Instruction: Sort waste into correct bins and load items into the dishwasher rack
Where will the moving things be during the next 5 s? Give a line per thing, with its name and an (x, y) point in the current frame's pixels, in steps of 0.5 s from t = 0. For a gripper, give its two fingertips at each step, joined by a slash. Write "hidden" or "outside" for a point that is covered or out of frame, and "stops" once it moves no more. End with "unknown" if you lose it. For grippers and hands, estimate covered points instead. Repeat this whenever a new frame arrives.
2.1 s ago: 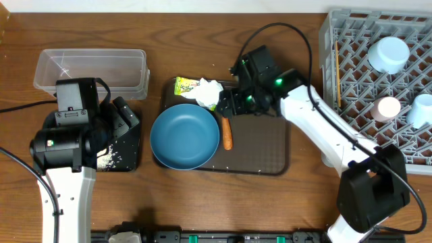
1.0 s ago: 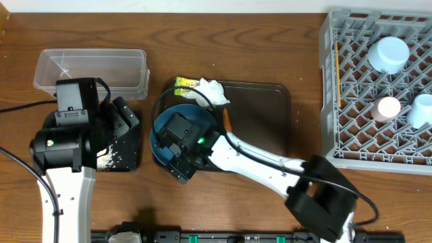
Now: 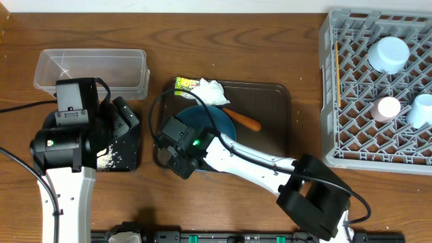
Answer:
blue plate: (203, 138) (212, 108) (283, 67) (376, 40) (427, 50) (426, 47) (428, 65) (430, 72) (430, 71) (428, 63) (429, 64)
orange carrot: (242, 119) hidden hidden (249, 91) stops
robot's right gripper: (180, 163)/(180, 163) (182, 125)/(182, 125) (272, 41)/(272, 41) (390, 29)/(390, 29) outside outside outside outside outside outside outside

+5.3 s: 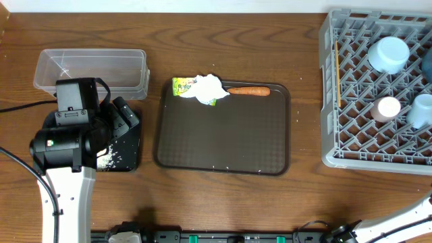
blue plate: (429, 65) (414, 54) (414, 53) (414, 53) (414, 53) (415, 52) (417, 52) (420, 53) (424, 57) (428, 61) (429, 70)
robot's right gripper: outside outside outside (429, 28)/outside (384, 38)/(415, 41) (382, 53)/(404, 54) (388, 58)/(389, 58) (414, 38)/(414, 38) outside outside outside

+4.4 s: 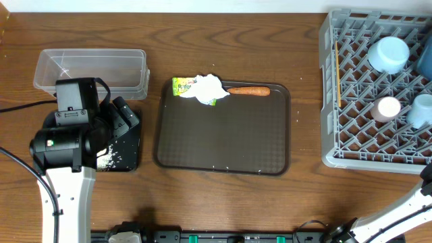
blue plate: (428, 59) (429, 68) (430, 76) (431, 82) (429, 84) stops
robot's left gripper: (94, 135)/(127, 112) (94, 135)/(127, 112) (94, 135)/(127, 112) (94, 134)/(127, 112) (94, 134)/(127, 112) (94, 135)/(127, 112) (94, 135)/(127, 112) (94, 135)/(127, 112) (94, 135)/(127, 112) (94, 135)/(127, 112) (124, 134)/(152, 111)
robot's right gripper: outside outside outside outside outside (428, 33)/outside (289, 54)/(323, 62) (262, 64)/(298, 65) (293, 57)/(332, 61) stops

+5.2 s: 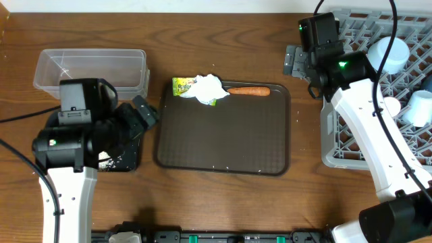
crumpled white napkin: (205, 89) (205, 89) (205, 89) (205, 89) (205, 89) (205, 89) (209, 89) (211, 90) (212, 91) (210, 95) (196, 88)
robot's left gripper: (131, 134)/(158, 111) (154, 127)/(184, 112) (173, 92)/(204, 87) (184, 88)/(214, 86) (186, 81)/(216, 78) (189, 87)/(217, 84) (191, 93)/(212, 91) (195, 96)/(206, 95) (198, 95)/(201, 95) (197, 98)/(198, 98) (184, 82)/(185, 82)

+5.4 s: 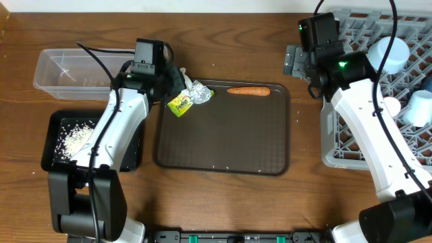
crumpled white napkin: (182, 82) (133, 65) (116, 82) hidden hidden hidden (113, 76) stops
robot's left gripper: (178, 81)/(179, 81) (134, 57)/(135, 57) (90, 73)/(109, 52) (117, 73)/(140, 54) (182, 84)/(210, 75) (192, 95)/(219, 87) (199, 101)/(225, 95) (187, 94)/(216, 98) (190, 95)/(216, 104) (200, 95)/(205, 97) (200, 64)/(201, 64)

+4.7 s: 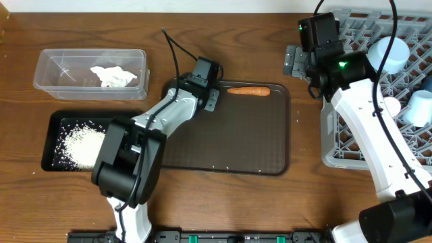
robot's left gripper: (203, 93)/(203, 94) (174, 44)/(175, 44) (100, 48)/(110, 42) (85, 56)/(112, 35) (43, 118)/(56, 84) (80, 120)/(88, 87) (146, 96)/(169, 78) (204, 78)/(236, 85) (224, 68)/(249, 85) (233, 73)/(257, 90) (228, 91)/(249, 103)
robot's right gripper: (295, 57)/(333, 61) (295, 57)/(333, 61) (295, 57)/(333, 61) (295, 57)/(333, 61) (295, 57)/(333, 61) (287, 53)/(325, 57) (296, 46)/(331, 55) (346, 38)/(373, 58) stops

